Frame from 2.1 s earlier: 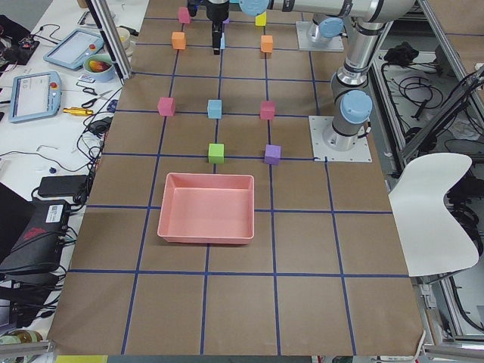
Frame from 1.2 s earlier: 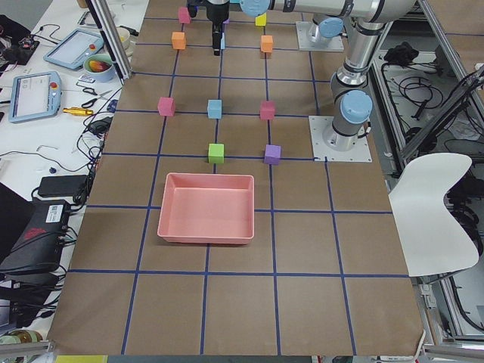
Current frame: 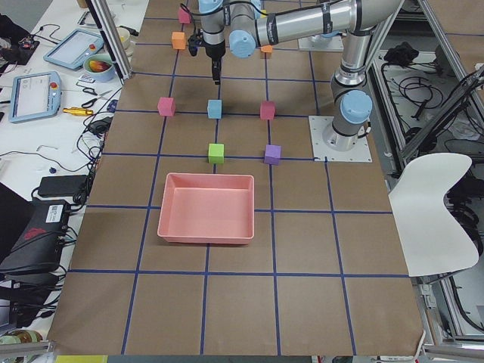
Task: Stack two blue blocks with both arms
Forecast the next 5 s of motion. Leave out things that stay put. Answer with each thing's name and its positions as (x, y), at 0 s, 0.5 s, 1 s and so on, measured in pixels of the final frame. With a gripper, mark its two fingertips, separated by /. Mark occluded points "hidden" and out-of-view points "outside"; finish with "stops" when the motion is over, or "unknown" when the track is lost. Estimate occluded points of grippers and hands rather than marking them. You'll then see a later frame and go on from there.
light blue block: (215, 109) (215, 109) (215, 109) (215, 109) (215, 109) (214, 108) (213, 105) (212, 103) (218, 93) (223, 82) (225, 71)
light blue block: hidden hidden (219, 41) (219, 41) (218, 40) hidden hidden hidden hidden (229, 73) (229, 73)
robot's left gripper: (218, 85)/(219, 70) (213, 103)/(214, 89) (212, 110)/(213, 95) (215, 114)/(215, 100) (218, 117)/(219, 103) (214, 117)/(215, 104) (213, 116)/(213, 107) (210, 110)/(211, 101) (214, 101)/(214, 92) (224, 88)/(224, 79) (226, 78)/(226, 69)
robot's right gripper: (219, 19)/(220, 9) (221, 36)/(220, 27) (220, 42)/(219, 34) (221, 45)/(219, 37) (219, 45)/(218, 39) (217, 53)/(217, 47) (224, 68)/(226, 62) (229, 76)/(230, 70) (229, 77)/(231, 68) (222, 65)/(225, 56) (216, 30)/(218, 20)

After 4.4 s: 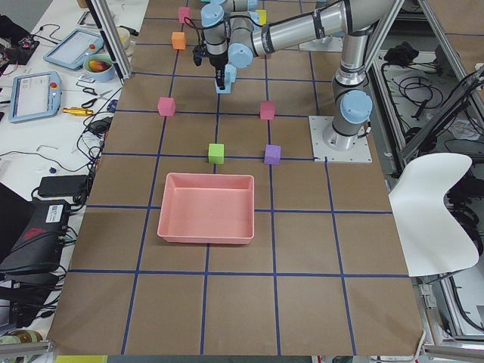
light blue block: (223, 84) (225, 73) (227, 63) stops
robot's left gripper: (222, 91)/(223, 82) (226, 81)/(227, 72) (226, 68)/(226, 60) (226, 66)/(226, 59) (227, 67)/(228, 60) (228, 69)/(229, 61) (229, 70)/(230, 62) (228, 70)/(229, 62) (227, 70)/(228, 59) (218, 61)/(221, 49) (211, 67)/(213, 53)
robot's right gripper: (225, 70)/(227, 60) (215, 36)/(217, 26) (223, 7)/outside outside outside outside stops

